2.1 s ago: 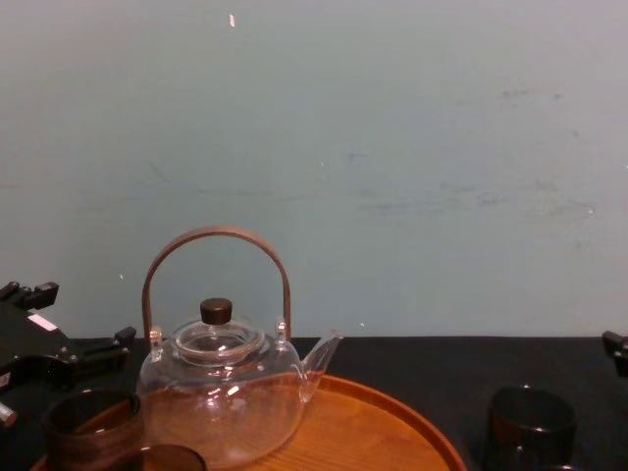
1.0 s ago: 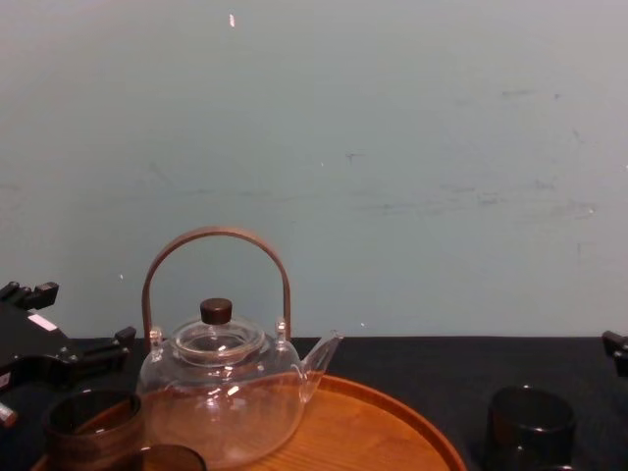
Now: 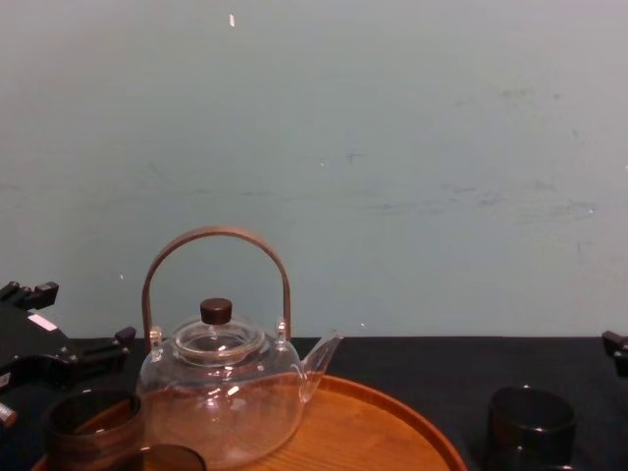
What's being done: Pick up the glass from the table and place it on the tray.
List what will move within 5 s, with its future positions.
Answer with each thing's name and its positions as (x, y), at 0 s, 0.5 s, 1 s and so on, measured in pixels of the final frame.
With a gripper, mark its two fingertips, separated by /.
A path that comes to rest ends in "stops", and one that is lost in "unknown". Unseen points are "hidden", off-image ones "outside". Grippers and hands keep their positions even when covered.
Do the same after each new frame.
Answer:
right gripper: (606, 340)/(626, 304) (600, 358)/(626, 323) (612, 398)/(626, 360) (601, 453)/(626, 410) outside outside outside outside outside outside outside

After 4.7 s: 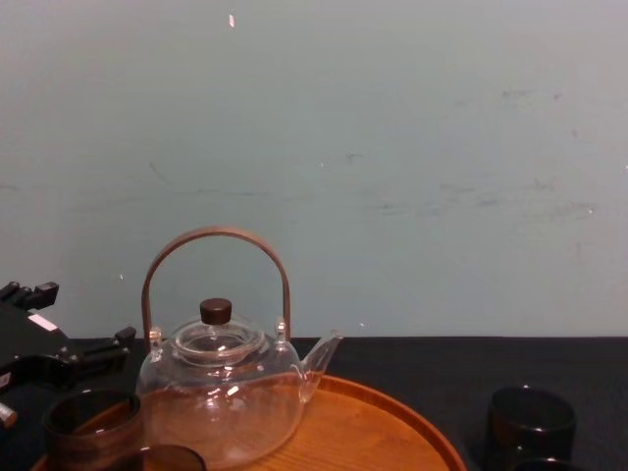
smoky brown glass: (547, 465) (547, 465) (547, 465) (532, 460) (496, 463) (412, 454) (382, 449) (355, 447) (343, 453) (341, 458) (339, 461)
right gripper: outside outside outside (496, 469)/(535, 469) (467, 469)/(507, 469) (381, 469)/(425, 468) (350, 469)/(394, 457) (323, 469)/(367, 451) (311, 469)/(355, 463) (309, 469)/(353, 469) (306, 469)/(354, 469)

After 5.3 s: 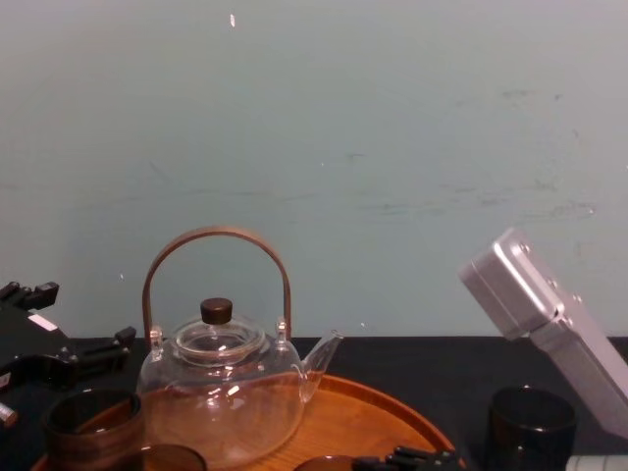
right gripper: (300, 469)/(356, 469) (303, 469)/(361, 455) (329, 464)/(387, 396) (411, 436)/(459, 363) (536, 435)/(581, 373) (584, 424)/(626, 373) (594, 422)/(626, 378) (573, 431)/(626, 395) (533, 438)/(588, 400) (507, 442)/(561, 404) (494, 447)/(548, 409)

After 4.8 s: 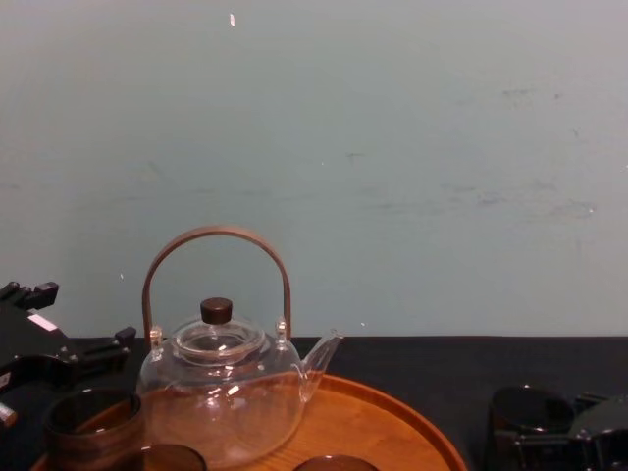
smoky brown glass: (531, 432) (531, 432) (532, 431) (530, 425) (485, 404) (421, 394) (388, 401) (382, 410) (380, 413) (378, 431) (378, 431)
right gripper: (496, 444)/(549, 406) (492, 450)/(545, 413) (494, 450)/(543, 415) (492, 442)/(542, 407) (448, 416)/(496, 378) (382, 409)/(433, 369) (349, 417)/(400, 376) (345, 426)/(393, 384) (343, 429)/(391, 387) (343, 427)/(397, 381) (359, 385)/(415, 339)

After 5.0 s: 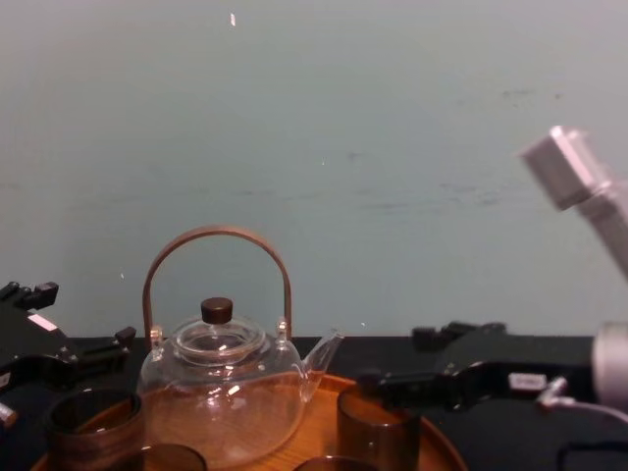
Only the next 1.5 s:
right gripper: (359, 385)/(415, 339) (485, 346)/(537, 310) (571, 373)/(624, 348) (571, 372)/(624, 346)

